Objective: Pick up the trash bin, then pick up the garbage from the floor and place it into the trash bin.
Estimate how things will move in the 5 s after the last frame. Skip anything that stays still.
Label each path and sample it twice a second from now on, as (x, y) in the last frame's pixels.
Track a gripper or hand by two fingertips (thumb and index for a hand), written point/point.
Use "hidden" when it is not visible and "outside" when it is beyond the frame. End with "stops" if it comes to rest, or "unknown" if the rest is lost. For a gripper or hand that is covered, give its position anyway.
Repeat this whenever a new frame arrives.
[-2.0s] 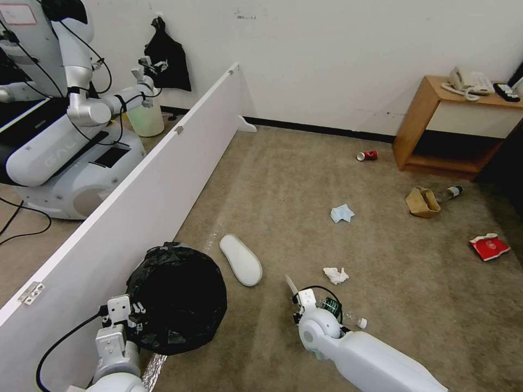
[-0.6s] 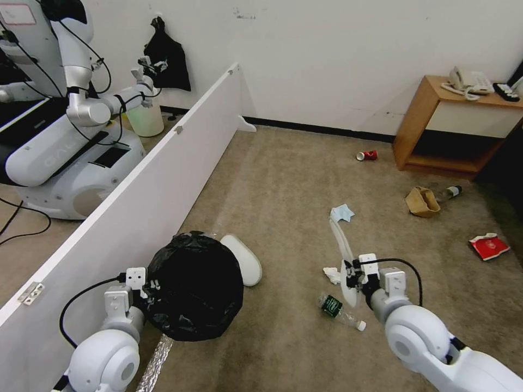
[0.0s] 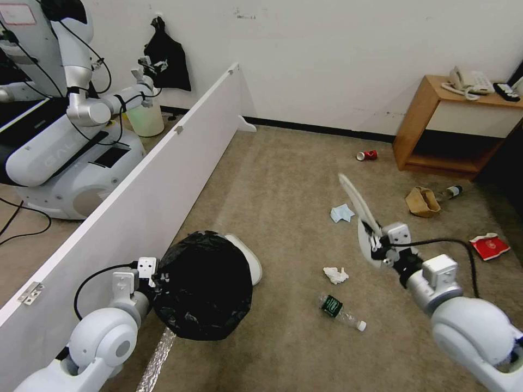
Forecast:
trash bin with black liner: (203, 286) (224, 294) (244, 301) (272, 300) (299, 300) (307, 300) (298, 307) (298, 307) (301, 304) stops
white slipper: (362, 221) (345, 197) (324, 189) (305, 215) (286, 240) (278, 254) (277, 267) (278, 272) (278, 273) (276, 273) (283, 281)
robot's left gripper: (166, 269)/(166, 269) (191, 272)/(191, 272) (214, 274)/(214, 275) (255, 270)/(255, 271) (268, 273)/(268, 273) (272, 279)/(272, 279) (262, 287)/(263, 287) (263, 285)/(263, 285) (270, 283)/(270, 283) stops
robot's right gripper: (365, 223)/(364, 223) (349, 196)/(348, 197) (325, 188)/(324, 189) (306, 204)/(305, 205) (291, 234)/(290, 236) (280, 249)/(280, 251) (279, 264)/(278, 266) (281, 266)/(280, 268) (280, 265)/(277, 275) (281, 266)/(277, 279) (287, 260)/(279, 290)

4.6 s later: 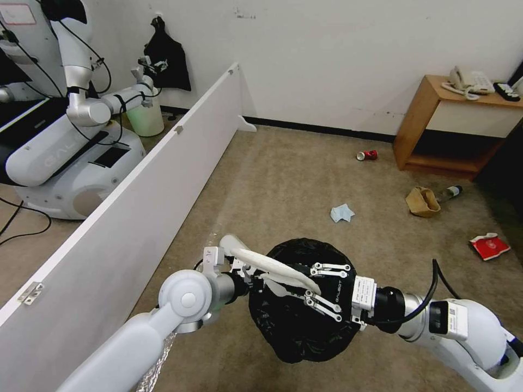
trash bin with black liner: (304, 300) (302, 301) (299, 302) (297, 304) (286, 306) (267, 306) (263, 303) (263, 298) (259, 294) (247, 286) (241, 273)
white slipper: (276, 274) (285, 282) (294, 291) (303, 300) (295, 297) (277, 295) (273, 291) (273, 286) (270, 280) (256, 272) (247, 257)
human hand: outside outside outside outside outside (142, 9)/(145, 19) (143, 11)/(144, 20) (145, 15)/(144, 22) (140, 17)/(137, 24) (113, 16)/(115, 25) outside
robot's left gripper: (269, 280)/(270, 280) (265, 283)/(266, 283) (262, 284)/(263, 284) (262, 284)/(263, 284) (250, 287)/(251, 287) (228, 293)/(229, 292) (224, 293)/(224, 293) (228, 292)/(229, 292) (225, 294)/(226, 294) (211, 297)/(211, 296) (209, 282)/(209, 282)
robot's right gripper: (281, 266)/(277, 280) (287, 260)/(279, 291) (290, 257)/(280, 297) (291, 257)/(281, 299) (310, 235)/(297, 278) (361, 181)/(340, 222) (387, 172)/(361, 205) (412, 164)/(383, 190) (419, 159)/(391, 182) (419, 168)/(392, 185) (420, 175)/(392, 191)

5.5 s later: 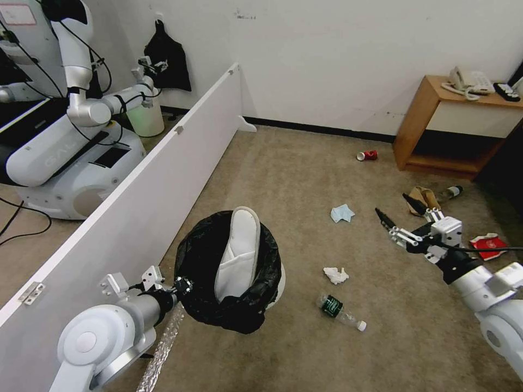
trash bin with black liner: (230, 272) (235, 273) (239, 274) (243, 274) (246, 274) (245, 275) (243, 273) (241, 271) (239, 272) stops
white slipper: (239, 256) (244, 258) (249, 259) (253, 260) (257, 260) (255, 262) (253, 261) (251, 259) (249, 260) stops
black plastic bag: hidden hidden (109, 11) (119, 16) (129, 22) (150, 34) (158, 48) (171, 92) (175, 111) stops
human hand: outside outside outside outside outside outside outside (155, 23)/(161, 22) (140, 50)/(138, 55) (162, 86)/(166, 91) (171, 98)/(176, 102)
robot's left gripper: (196, 283)/(196, 282) (200, 283)/(201, 282) (205, 282)/(205, 281) (210, 283)/(210, 283) (212, 282)/(213, 281) (210, 283)/(211, 282) (209, 280)/(210, 280) (207, 279)/(207, 279) (204, 280)/(205, 279) (203, 281)/(203, 281) (201, 282)/(202, 282)
robot's right gripper: (407, 197)/(379, 211) (405, 215)/(371, 233) (393, 229)/(363, 247) (386, 248)/(359, 264) (386, 267)/(363, 285) (335, 266)/(315, 281) (337, 279)/(317, 294) (336, 285)/(317, 301) (341, 294)/(322, 311) (342, 297)/(323, 312) (341, 300)/(322, 315)

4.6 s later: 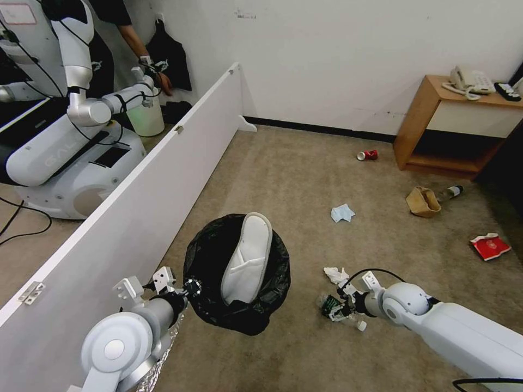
trash bin with black liner: (237, 274) (236, 274) (236, 274) (238, 273) (239, 274) (244, 276) (249, 281) (254, 287) (269, 288) (284, 292) (289, 288)
white slipper: (247, 261) (246, 262) (247, 262) (248, 261) (250, 261) (254, 264) (260, 269) (264, 274) (279, 277) (293, 279) (299, 276)
clear plastic bottle with green label: (340, 312) (340, 312) (340, 312) (338, 311) (343, 312) (372, 298) (397, 261) (395, 219) (364, 180) (341, 173) (311, 194)
black plastic bag: (176, 112) (176, 111) (177, 106) (174, 88) (160, 55) stops
human hand: (166, 91)/(171, 96) (172, 99)/(177, 103) (170, 93)/(176, 95) (159, 59)/(165, 59) (155, 19)/(159, 25) (157, 16)/(161, 23) (155, 20)/(160, 29) (103, 42)/(101, 51) outside outside outside
robot's left gripper: (202, 281)/(203, 281) (201, 282)/(202, 282) (202, 282)/(202, 282) (204, 282)/(204, 282) (205, 282)/(205, 282) (209, 282)/(209, 282) (213, 285)/(214, 285) (218, 289)/(218, 289) (232, 288)/(232, 288) (245, 290)/(246, 290) (252, 286)/(252, 286)
robot's right gripper: (341, 297)/(323, 313) (342, 300)/(323, 315) (343, 302)/(328, 314) (337, 304)/(331, 309) (340, 305)/(337, 307) (366, 293)/(362, 295) (393, 253)/(389, 256) (392, 209)/(387, 211) (368, 177)/(363, 180) (344, 169)/(339, 173) (314, 190)/(309, 194)

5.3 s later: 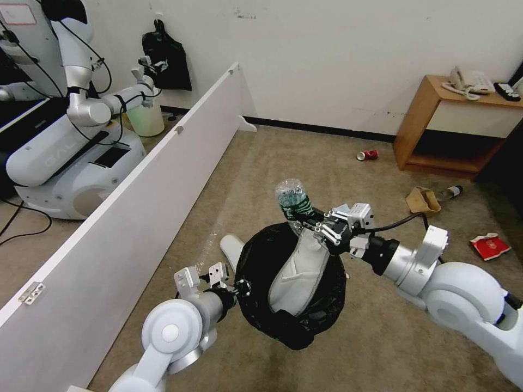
trash bin with black liner: (290, 284) (293, 285) (293, 285) (292, 285) (291, 284) (290, 284) (287, 287) (279, 294) (268, 298) (250, 294) (240, 284)
white slipper: (300, 273) (302, 274) (302, 274) (301, 274) (301, 274) (299, 273) (297, 277) (290, 283) (279, 287) (260, 283) (251, 274)
clear plastic bottle with green label: (297, 212) (293, 226) (282, 240) (270, 253) (263, 269) (261, 272) (259, 275) (251, 280) (241, 284) (223, 282) (213, 274)
robot's left gripper: (252, 283)/(253, 283) (255, 283)/(255, 282) (256, 283)/(256, 283) (255, 284)/(255, 284) (253, 284)/(253, 283) (252, 284)/(252, 283) (249, 287)/(249, 287) (245, 292)/(245, 292) (231, 298)/(231, 298) (210, 297)/(211, 297) (203, 287)/(203, 287)
robot's right gripper: (301, 209)/(297, 213) (296, 223)/(292, 227) (290, 229)/(286, 234) (293, 225)/(280, 240) (293, 225)/(278, 243) (293, 226)/(278, 244) (307, 200)/(287, 223) (325, 180)/(298, 210) (353, 162)/(322, 191) (379, 166)/(345, 188) (382, 194)/(347, 214)

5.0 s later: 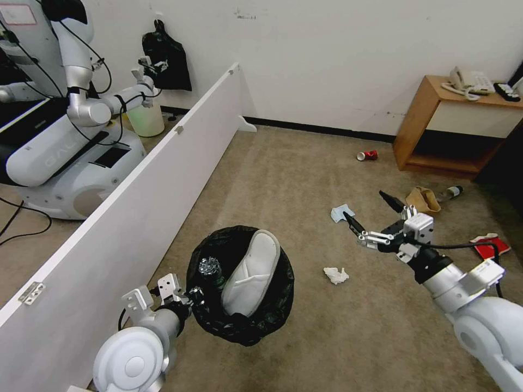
trash bin with black liner: (240, 284) (232, 281) stops
white slipper: (251, 274) (244, 270) (241, 269) stops
clear plastic bottle with green label: (213, 274) (206, 269) (202, 269) stops
black plastic bag: (162, 56) (162, 56) (162, 56) (162, 56) (162, 56) (161, 56) (160, 59) (160, 61) (158, 65) stops
robot's left gripper: (203, 287)/(203, 287) (195, 284)/(196, 284) (191, 283)/(192, 283) stops
robot's right gripper: (382, 194)/(347, 214) (389, 212)/(351, 230) (399, 213)/(360, 232) (395, 214)/(356, 234) (394, 215)/(356, 235) (394, 215)/(356, 234) (395, 214)/(357, 232) (394, 214)/(356, 232) (394, 214)/(357, 232) (393, 215)/(355, 233) (391, 229)/(355, 246)

